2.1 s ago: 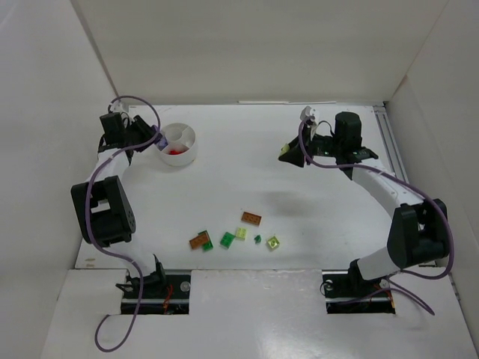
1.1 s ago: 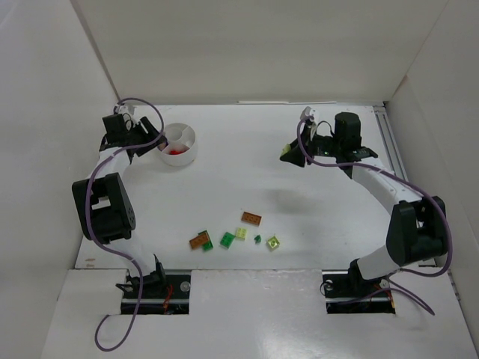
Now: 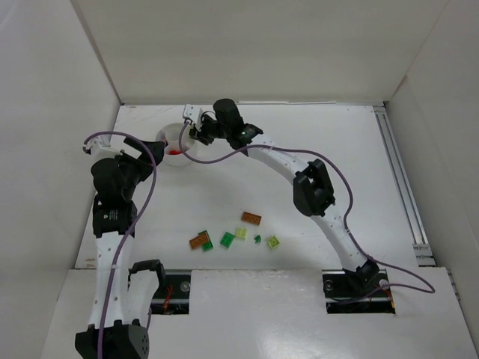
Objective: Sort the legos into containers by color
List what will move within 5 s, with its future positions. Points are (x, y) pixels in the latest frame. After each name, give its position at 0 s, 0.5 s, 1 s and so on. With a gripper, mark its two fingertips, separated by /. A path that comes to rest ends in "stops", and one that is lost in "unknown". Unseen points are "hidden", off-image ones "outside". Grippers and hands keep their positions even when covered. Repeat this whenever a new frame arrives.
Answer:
robot's left gripper: (146, 159)/(162, 142) (153, 162)/(168, 145) (156, 160)/(172, 144) (158, 159)/(174, 144) (189, 167)/(209, 157) (227, 214)/(249, 216) (233, 224)/(248, 227) (237, 228)/(251, 231) (239, 230)/(246, 232) (216, 171)/(223, 170) (189, 122)/(196, 118)
robot's right gripper: (190, 136)/(193, 127) (186, 132)/(189, 123) (185, 137)/(189, 126) (185, 141)/(190, 125) (245, 123)/(262, 101) (286, 164)/(307, 146) (297, 168)/(319, 151) (299, 168)/(322, 151) (301, 169)/(324, 153) (307, 170)/(330, 155) (316, 169)/(340, 155)

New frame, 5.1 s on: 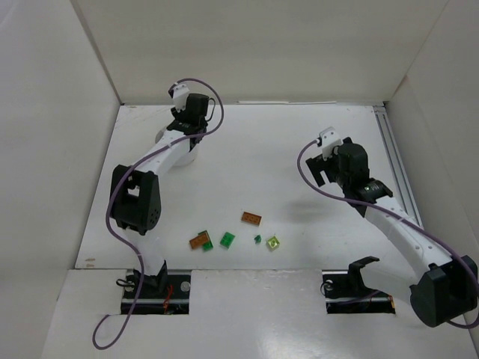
lime square lego brick: (273, 242) (273, 242) (273, 242) (273, 242) hidden hidden hidden hidden (185, 137) (189, 137) (189, 138)
robot's left gripper: (188, 124)/(195, 120) (185, 130)/(192, 127) (182, 135)/(194, 129) (186, 140)/(211, 129) (191, 181)/(215, 172) (191, 181)/(215, 172) (181, 192)/(204, 178) (167, 200)/(188, 182) (167, 201)/(187, 183) (169, 201)/(191, 184) (177, 207)/(199, 191)
robot's right gripper: (318, 168)/(342, 155) (318, 169)/(342, 156) (318, 169)/(341, 156) (275, 204)/(290, 182) (266, 254)/(276, 231) (272, 249)/(277, 241) (237, 191)/(242, 182) (193, 143)/(197, 134) (187, 142)/(190, 134) (187, 138)/(191, 127) (220, 137)/(234, 116)

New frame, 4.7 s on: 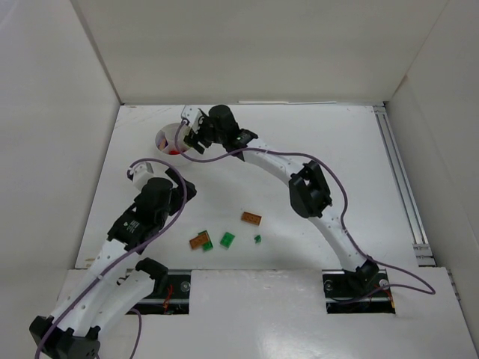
robot's left gripper: (171, 202)/(192, 185) (182, 213)/(204, 197) (219, 222)/(245, 221) (225, 232)/(247, 236) (224, 242)/(234, 243) (221, 203)/(229, 202) (165, 106)/(172, 101) (169, 111)/(176, 107) (174, 117)/(180, 114) (171, 126)/(180, 122) (164, 126)/(184, 118)
robot's right gripper: (187, 144)/(195, 126) (260, 123)/(280, 105) (277, 172)/(293, 153) (292, 171)/(311, 153) (293, 173)/(312, 155) (299, 171)/(319, 155) (308, 170)/(330, 156) (315, 169)/(338, 157) (315, 170)/(337, 158) (314, 170)/(336, 158) (295, 175)/(316, 159)

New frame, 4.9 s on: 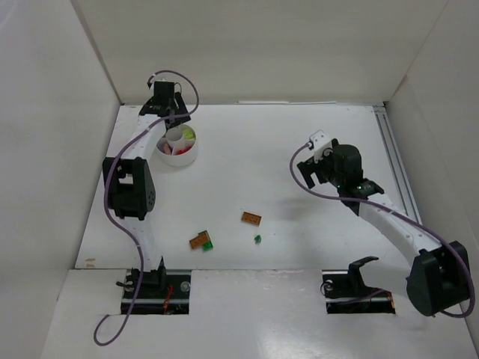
tiny green lego: (257, 239) hidden hidden hidden (262, 215) (261, 204) (259, 195) (259, 193) (261, 192) hidden hidden
robot's left gripper: (166, 126)/(184, 119) (187, 146)/(213, 137) (197, 172)/(223, 164) (196, 177)/(221, 169) (205, 182)/(229, 178) (244, 187)/(256, 197) (254, 190)/(259, 197) (257, 191)/(259, 193) (259, 190)/(260, 192) (239, 151)/(242, 151) (172, 124)/(176, 122)
robot's right gripper: (302, 172)/(323, 156) (254, 241)/(264, 216) (257, 248)/(264, 233) (255, 244)/(258, 236) (255, 234)/(257, 229) (260, 198)/(262, 192) (255, 197)/(255, 191) (254, 194)/(255, 188) (252, 196)/(253, 183) (266, 187)/(277, 161) (285, 175)/(300, 154)

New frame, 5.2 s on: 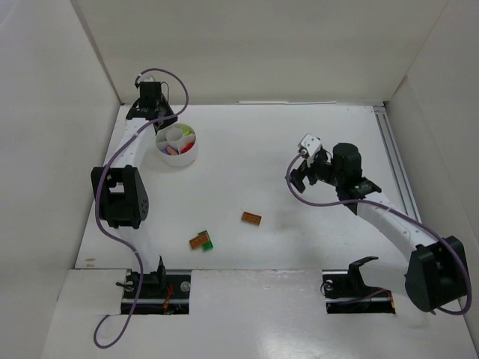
brown lego plate: (199, 241) (199, 241) (199, 241) (199, 241) hidden hidden (198, 237) (198, 229) (197, 232) (199, 230) (211, 222)
robot's left gripper: (168, 121)/(172, 119) (159, 127)/(162, 125) (161, 131)/(168, 127) (148, 130)/(171, 116) (148, 153)/(169, 136) (147, 154)/(169, 136) (150, 157)/(171, 140) (149, 157)/(171, 140) (150, 157)/(172, 140) (151, 157)/(172, 140) (155, 154)/(177, 139)
robot's right gripper: (285, 176)/(300, 156) (284, 177)/(298, 157) (284, 178)/(297, 157) (248, 207)/(253, 181) (216, 252)/(215, 226) (202, 249)/(206, 223) (205, 237)/(214, 214) (206, 233)/(209, 210) (204, 231)/(203, 211) (206, 230)/(204, 218) (215, 224)/(214, 216)

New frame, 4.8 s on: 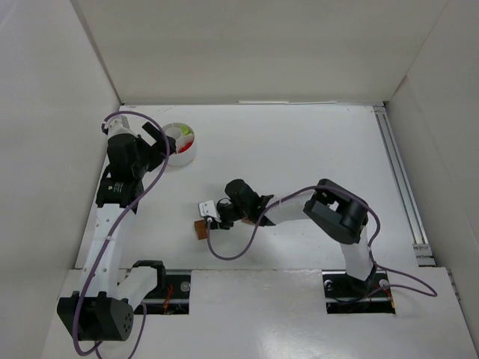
long green lego plate: hidden hidden hidden (259, 178) (259, 177) (228, 140) (163, 114) (159, 125) (160, 128) (161, 131) (161, 134)
brown lego plate: (201, 230) (234, 204) stops
robot's left gripper: (152, 155)/(173, 139) (173, 154)/(193, 143) (221, 169)/(234, 169) (248, 172)/(255, 176) (254, 175)/(255, 176) (225, 139)/(228, 139) (156, 110)/(159, 109) (155, 123)/(158, 123) (158, 126)/(160, 126) (155, 125)/(163, 125) (152, 116)/(178, 112)
robot's right gripper: (208, 228)/(206, 219) (247, 194)/(250, 186) (265, 183)/(269, 175) (257, 183)/(259, 174) (255, 182)/(258, 172) (261, 180)/(274, 155) (275, 180)/(289, 158) (274, 184)/(286, 162) (274, 184)/(285, 162) (273, 185)/(284, 163) (253, 211)/(256, 186)

